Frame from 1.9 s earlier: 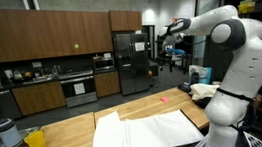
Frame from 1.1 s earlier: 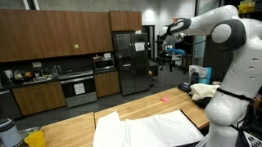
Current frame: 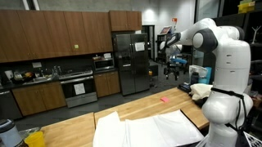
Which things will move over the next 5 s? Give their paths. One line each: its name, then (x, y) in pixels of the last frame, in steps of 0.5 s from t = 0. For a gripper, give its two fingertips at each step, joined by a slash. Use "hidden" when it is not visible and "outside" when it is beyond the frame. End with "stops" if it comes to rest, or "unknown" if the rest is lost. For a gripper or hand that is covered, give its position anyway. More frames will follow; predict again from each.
gripper: (176, 81)/(168, 80) (187, 79)/(179, 80) (189, 78)/(182, 80) (189, 79)/(182, 80) (190, 89)/(183, 92) (192, 101)/(184, 102) (193, 103)/(185, 104) (192, 102)/(184, 104) (186, 101)/(178, 103) (184, 102)/(176, 103) (187, 108)/(178, 109)

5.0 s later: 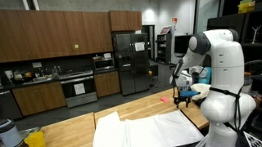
white cloth with black edge: (147, 134) (147, 134) (147, 134) (147, 134) (147, 133) (147, 133) (148, 133) (147, 129) stops
gripper: (187, 108)/(178, 109) (190, 109)/(181, 110) (189, 111)/(180, 112) (187, 111)/(178, 113) (187, 112)/(179, 114) (184, 112)/(181, 113) (183, 111)/(182, 111) (186, 103)/(185, 103) (186, 103)/(185, 103) (189, 103)/(183, 103) (189, 106)/(181, 106)

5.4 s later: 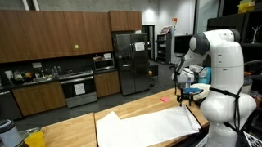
white cloth with black edge: (147, 129) (147, 129) (148, 128) (151, 126) (153, 124) (157, 121) (161, 119) stops
gripper: (190, 106)/(181, 107) (191, 108)/(182, 109) (192, 112)/(186, 113) (189, 111)/(188, 111) (193, 103)/(192, 103) (197, 94)/(197, 94) (199, 92)/(195, 93) (199, 92)/(195, 93) (198, 88)/(190, 90) (177, 90)/(170, 92) (165, 91)/(159, 91)

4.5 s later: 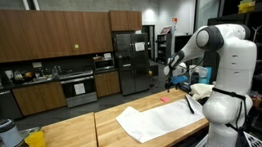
gripper: (176, 90)/(169, 92) (165, 91)/(159, 92) (166, 92)/(160, 92) (162, 96)/(158, 98) (149, 99)/(146, 100) (135, 95)/(130, 93) (136, 97)/(131, 95) (142, 102)/(137, 100) (144, 101)/(139, 102) (139, 98)/(135, 100) (139, 97)/(134, 99)

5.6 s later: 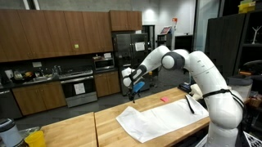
gripper: (140, 97)/(135, 103) (133, 108)/(128, 111) (137, 108)/(130, 109) (138, 108)/(132, 108) (138, 109)/(131, 110) (143, 114)/(136, 117) (146, 113)/(139, 117) (147, 114)/(140, 119) (147, 117)/(141, 121) (145, 118)/(142, 120) (145, 119)/(143, 120)

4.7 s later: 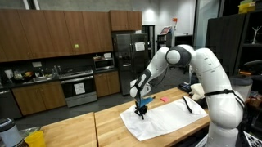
gripper: (144, 119)/(143, 119) (146, 118)/(143, 120) (147, 117)/(141, 120) (147, 117)/(141, 120) (146, 118)/(144, 119) (147, 118)/(145, 119) (147, 115)/(142, 119) (147, 113)/(139, 118) (146, 113)/(140, 118) (144, 116)/(142, 117) (143, 116)/(143, 116)

